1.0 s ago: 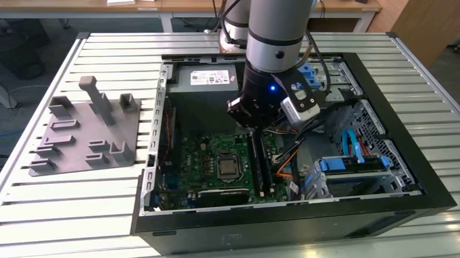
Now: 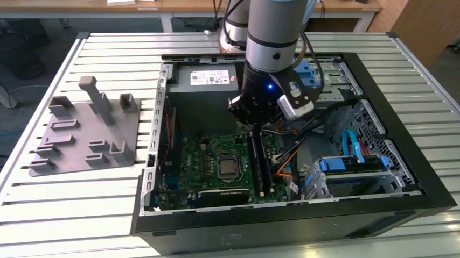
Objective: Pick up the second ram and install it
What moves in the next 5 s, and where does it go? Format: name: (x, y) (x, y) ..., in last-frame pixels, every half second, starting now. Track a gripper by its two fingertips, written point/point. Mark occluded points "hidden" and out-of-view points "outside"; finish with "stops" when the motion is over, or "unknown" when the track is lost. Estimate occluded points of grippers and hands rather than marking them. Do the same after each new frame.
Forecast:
gripper: (260, 135)/(260, 135) (260, 137)/(260, 137) (259, 140)/(259, 140) (259, 140)/(259, 140) (260, 137)/(260, 137) (260, 144)/(260, 144) (261, 155)/(261, 155) (261, 162)/(261, 162) (262, 162)/(262, 162) (263, 158)/(263, 158) (262, 154)/(262, 154)

